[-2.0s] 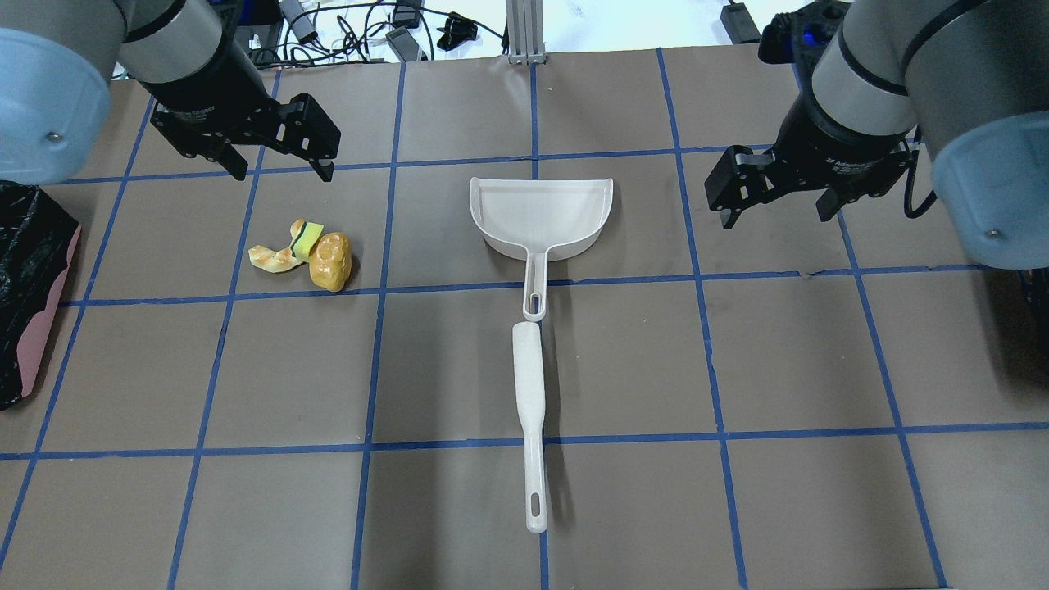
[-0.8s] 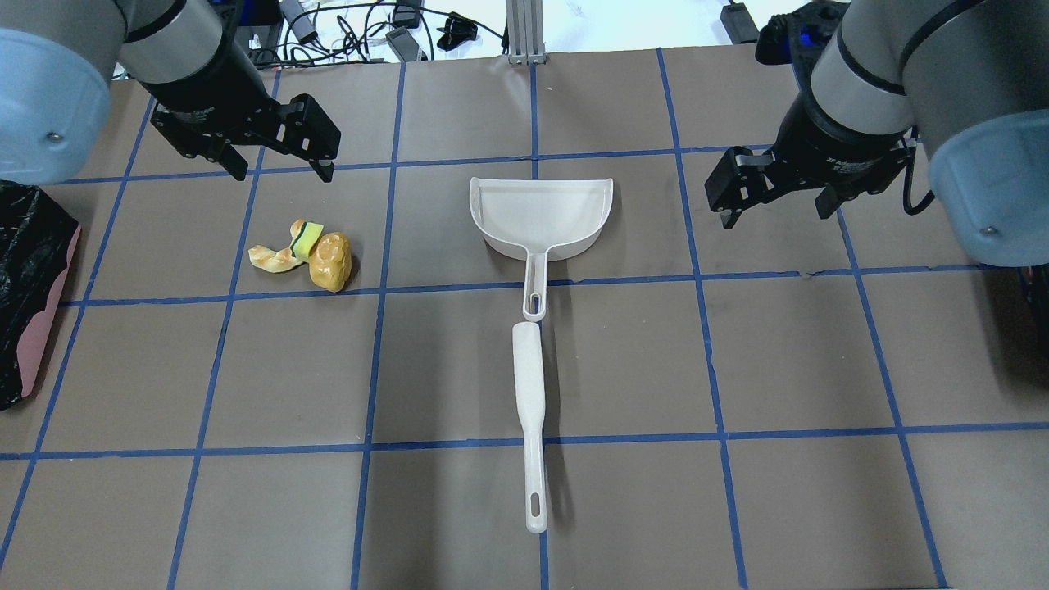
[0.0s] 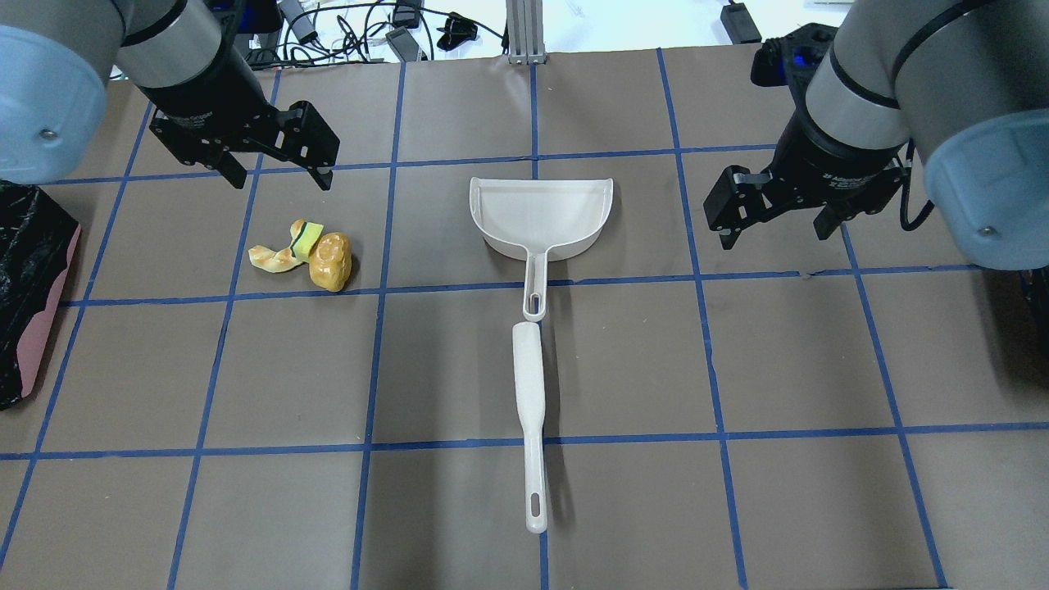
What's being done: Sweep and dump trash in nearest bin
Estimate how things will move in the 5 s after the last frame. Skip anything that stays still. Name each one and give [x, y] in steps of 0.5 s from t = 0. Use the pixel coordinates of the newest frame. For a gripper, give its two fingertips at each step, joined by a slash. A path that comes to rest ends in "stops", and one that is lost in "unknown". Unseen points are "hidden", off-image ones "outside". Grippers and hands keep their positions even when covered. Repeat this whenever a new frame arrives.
white dustpan: [541, 223] [541, 223] [541, 223] [541, 223] [541, 223] [541, 223] [541, 223] [541, 223] [541, 223] [548, 223] [565, 212]
robot's left gripper: [248, 183]/[327, 184] [248, 194]/[327, 195] [249, 198]/[328, 199] [242, 198]/[321, 198] [266, 179]/[340, 179] [380, 191]/[447, 199] [466, 218]/[529, 228] [504, 253]/[564, 265] [507, 275]/[564, 288] [512, 289]/[557, 299] [525, 287]/[547, 292]
robot's right gripper: [727, 240]/[815, 232] [723, 245]/[810, 239] [675, 308]/[756, 299] [607, 353]/[681, 338] [555, 390]/[623, 372] [527, 422]/[591, 404] [506, 442]/[567, 426] [505, 462]/[564, 448] [512, 471]/[556, 462] [505, 472]/[548, 464] [510, 472]/[546, 465]

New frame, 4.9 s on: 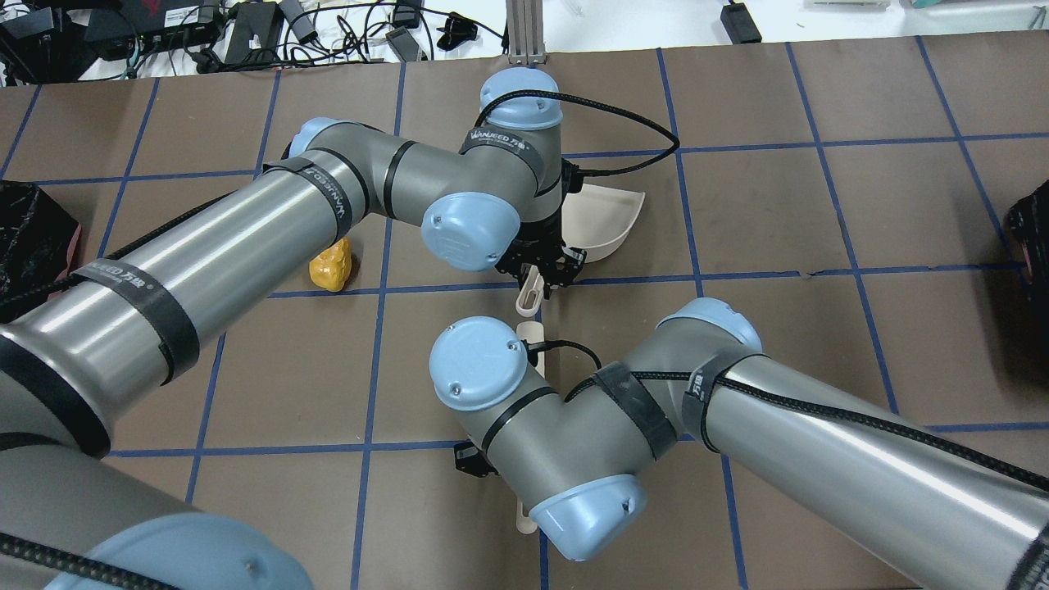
white dustpan: [569, 223] [543, 155] [482, 97] [350, 80] [226, 138] [152, 207] [165, 238] [179, 254] [190, 256] stops
white hand brush: [528, 420] [527, 418] [525, 412] [520, 384] [507, 332] [479, 274] [440, 265] [410, 265] [389, 268] [368, 264] [343, 261]
yellow-green sponge piece: hidden hidden [307, 241] [307, 241] [307, 241] [307, 241] [307, 241] [307, 241] [307, 241] hidden [266, 243]
robot's left gripper: [525, 290]/[546, 295] [520, 239]/[541, 244] [423, 166]/[444, 172] [269, 141]/[286, 151] [99, 178]/[107, 194] [18, 211]/[16, 230] [40, 222]/[33, 240] [73, 240]/[65, 257] [84, 240]/[77, 257] [91, 239]/[84, 256] [94, 241]/[86, 258]
robot's right gripper: [508, 472]/[546, 464] [523, 469]/[542, 465] [524, 462]/[542, 458] [518, 437]/[538, 433] [515, 390]/[535, 387] [475, 335]/[495, 333] [433, 322]/[452, 320] [391, 326]/[410, 325] [371, 328]/[389, 328] [350, 322]/[367, 323] [321, 319]/[338, 320]

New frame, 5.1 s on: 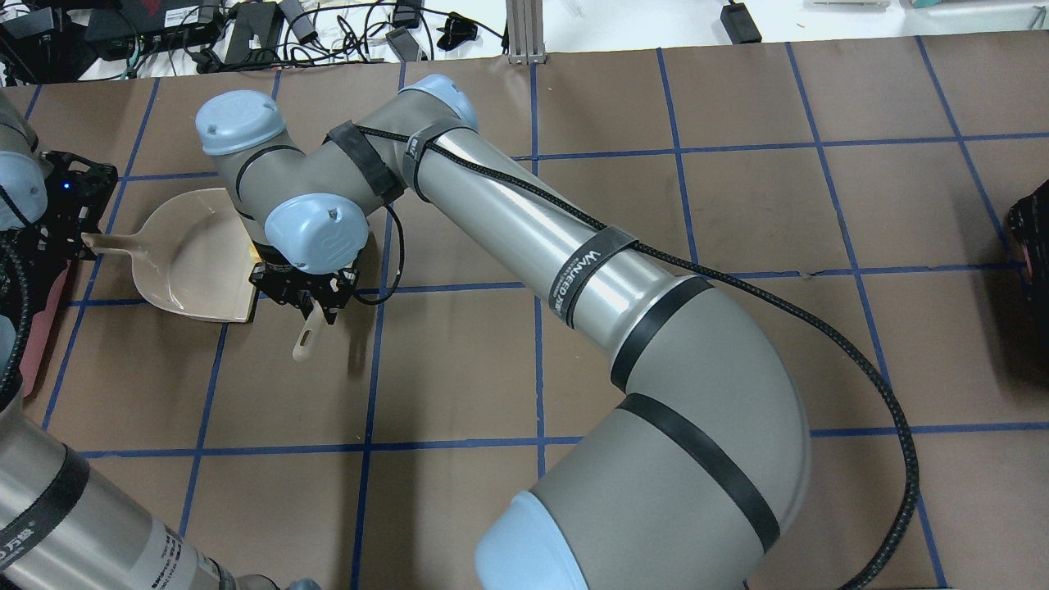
white dustpan: [197, 254] [195, 256] [195, 256] [195, 256] [194, 255] [190, 254] [187, 251] [164, 221] [84, 191] [0, 180] hidden
white hand brush: [339, 261] [315, 259] [286, 261] [250, 270] [215, 280] [182, 283] [200, 266] [342, 222] [496, 226] [545, 297] [539, 349]
golden-brown toy potato: hidden hidden hidden hidden hidden hidden hidden [141, 236] [85, 225] hidden hidden
yellow-green sponge piece: [266, 243] hidden hidden hidden hidden [213, 208] hidden [159, 169] [97, 154] hidden hidden
toy croissant: hidden [249, 246] hidden hidden [238, 218] hidden hidden [179, 187] [101, 170] [0, 161] hidden
robot's left gripper: [94, 241]/[87, 258] [90, 239]/[82, 256] [90, 237]/[82, 254] [90, 237]/[83, 254] [91, 238]/[83, 254] [92, 238]/[85, 254] [92, 235]/[85, 251] [68, 216]/[62, 234] outside outside outside
robot's right gripper: [316, 318]/[333, 320] [289, 311]/[306, 314] [253, 307]/[270, 311] [220, 314]/[238, 318] [171, 325]/[190, 330] [135, 322]/[155, 328] [155, 312]/[177, 317] [305, 268]/[325, 271] [493, 290]/[512, 290] [549, 358]/[568, 358] [532, 403]/[551, 402]

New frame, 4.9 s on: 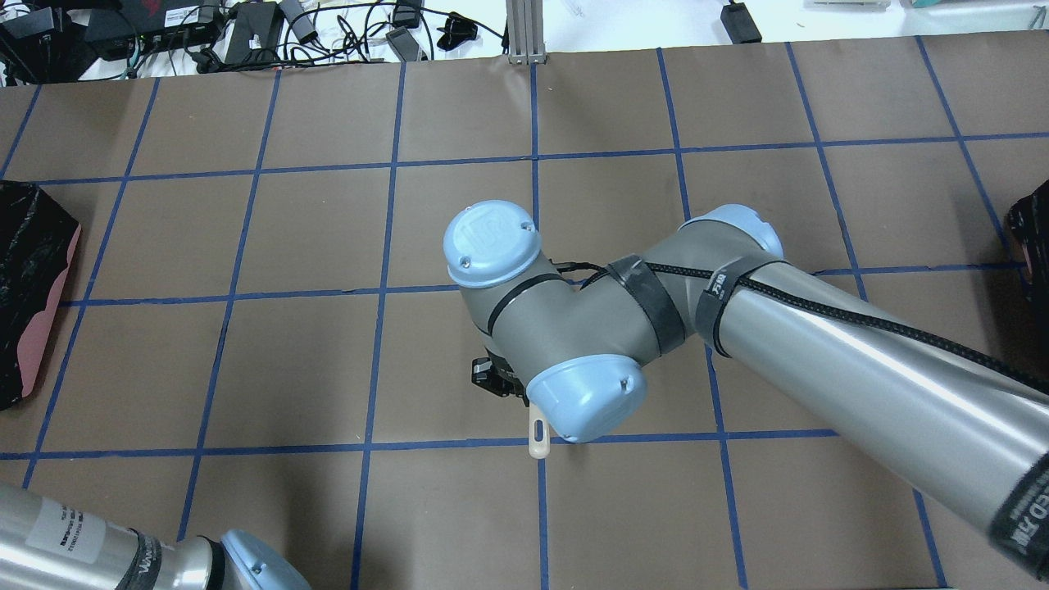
white dustpan: hidden hidden hidden hidden hidden [0, 123] [79, 94] [162, 64] [275, 54] [359, 72] [442, 118]
white hand brush: [539, 346] [540, 367] [541, 389] [532, 399] [534, 407] stops
robot's left gripper: outside outside outside outside outside outside outside outside/[0, 90] [158, 106]/[175, 124] [289, 152]/[310, 160] [390, 200]/[412, 203]
robot's right gripper: [533, 399]/[552, 398] [536, 420]/[555, 418] [538, 437]/[557, 435] [530, 446]/[549, 444] [535, 453]/[554, 451] [536, 456]/[557, 453] [510, 448]/[575, 438] [497, 415]/[566, 405] [533, 369]/[608, 355] [619, 324]/[699, 307] [706, 234]/[794, 215]

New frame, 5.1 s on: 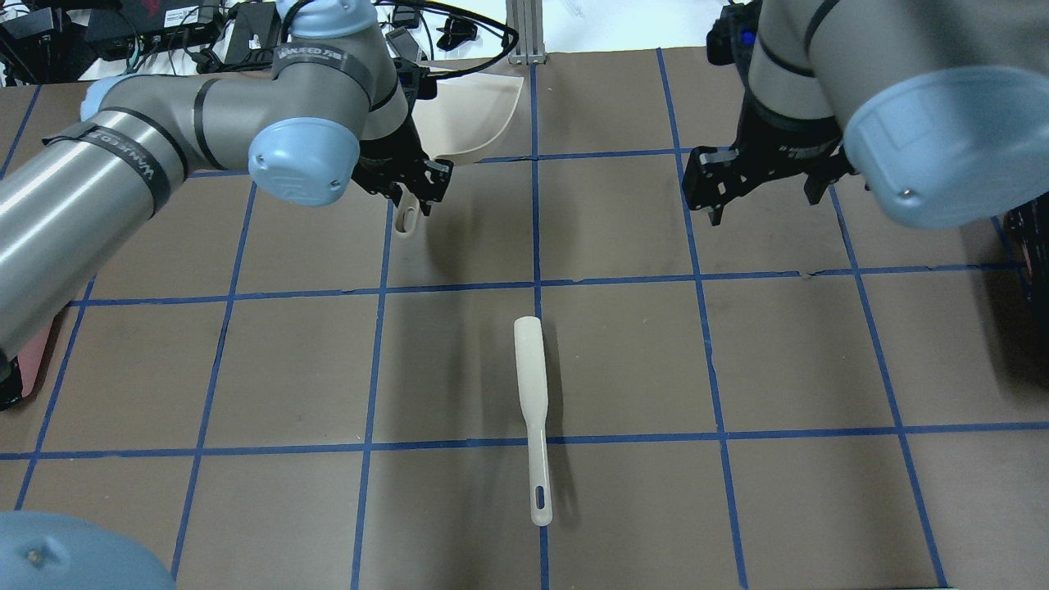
white dustpan: [452, 125] [509, 176] [524, 196] [534, 213] [540, 219] stops
robot's left gripper: [402, 207]/[424, 209] [473, 256]/[495, 258] [500, 281]/[521, 282] [512, 291]/[534, 291] [517, 295]/[538, 295] [520, 297]/[544, 298] [492, 273]/[553, 274] [416, 210]/[480, 208] [279, 153]/[350, 148] [222, 161]/[298, 154] [216, 183]/[294, 173]
robot's right gripper: [715, 220]/[805, 202] [743, 170]/[836, 154] [716, 172]/[805, 160] stops

